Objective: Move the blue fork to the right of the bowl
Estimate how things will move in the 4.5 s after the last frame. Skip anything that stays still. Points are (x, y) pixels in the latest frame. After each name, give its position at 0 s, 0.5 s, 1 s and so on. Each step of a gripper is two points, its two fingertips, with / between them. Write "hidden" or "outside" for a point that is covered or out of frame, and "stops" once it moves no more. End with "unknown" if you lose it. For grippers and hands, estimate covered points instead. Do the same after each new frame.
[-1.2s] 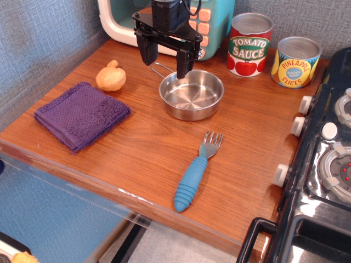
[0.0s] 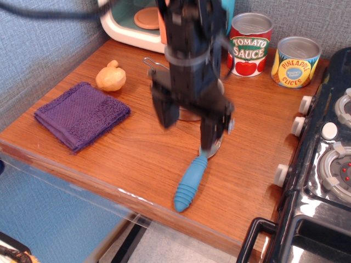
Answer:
blue-handled fork: (197, 171) (199, 171) (202, 171) (205, 171) (202, 170) (224, 148) (246, 125) (256, 113) stops
black robot gripper: (167, 126)/(207, 149) (172, 144)/(208, 164) (177, 163)/(210, 179) (181, 181)/(212, 194) (183, 182)/(206, 192) (206, 159)/(228, 169) (228, 137)/(250, 145) (239, 125)/(261, 132) (239, 116)/(266, 125) (235, 105)/(274, 117)

